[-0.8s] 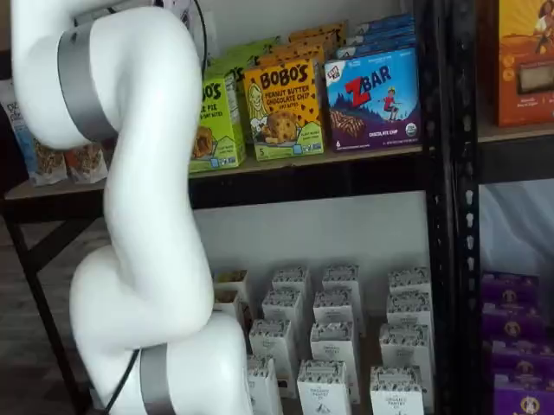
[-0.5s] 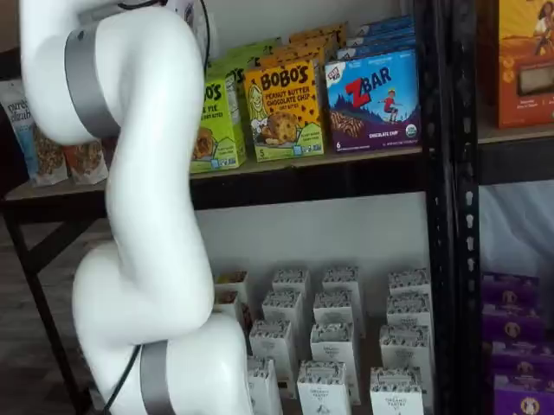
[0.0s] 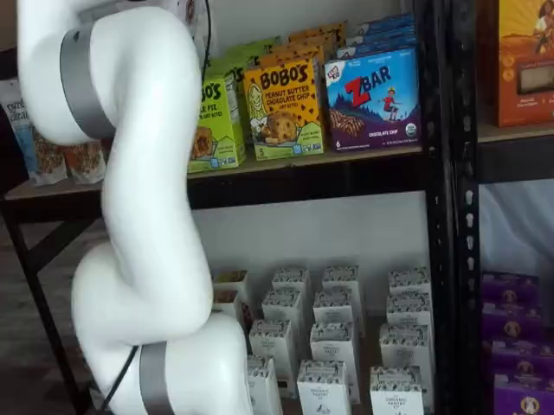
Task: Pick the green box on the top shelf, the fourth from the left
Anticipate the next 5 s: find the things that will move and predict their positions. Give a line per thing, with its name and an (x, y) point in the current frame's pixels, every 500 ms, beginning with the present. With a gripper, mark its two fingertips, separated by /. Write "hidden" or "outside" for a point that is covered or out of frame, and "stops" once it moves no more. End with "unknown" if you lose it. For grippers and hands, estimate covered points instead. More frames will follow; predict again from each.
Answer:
robot gripper: (156, 69)/(198, 63) (160, 70)/(201, 64) (166, 73)/(205, 66) (175, 80)/(211, 71) (181, 86)/(214, 75) (185, 91)/(212, 80) (189, 93)/(209, 83) (191, 93)/(207, 84) (193, 93)/(206, 86) stops

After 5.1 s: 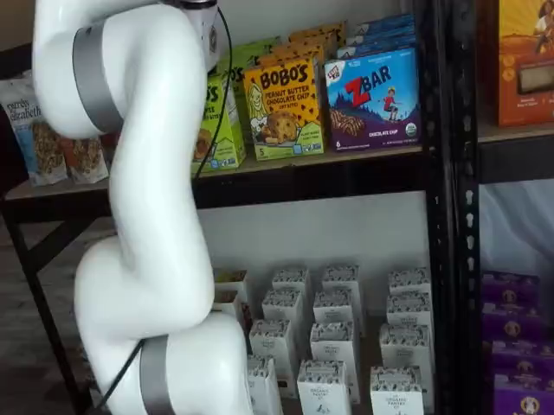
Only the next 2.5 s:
robot gripper: (194, 94)/(203, 87) (194, 94)/(203, 87) (194, 93)/(203, 86) (193, 93)/(203, 86) (191, 91)/(200, 84) (186, 85)/(196, 78)

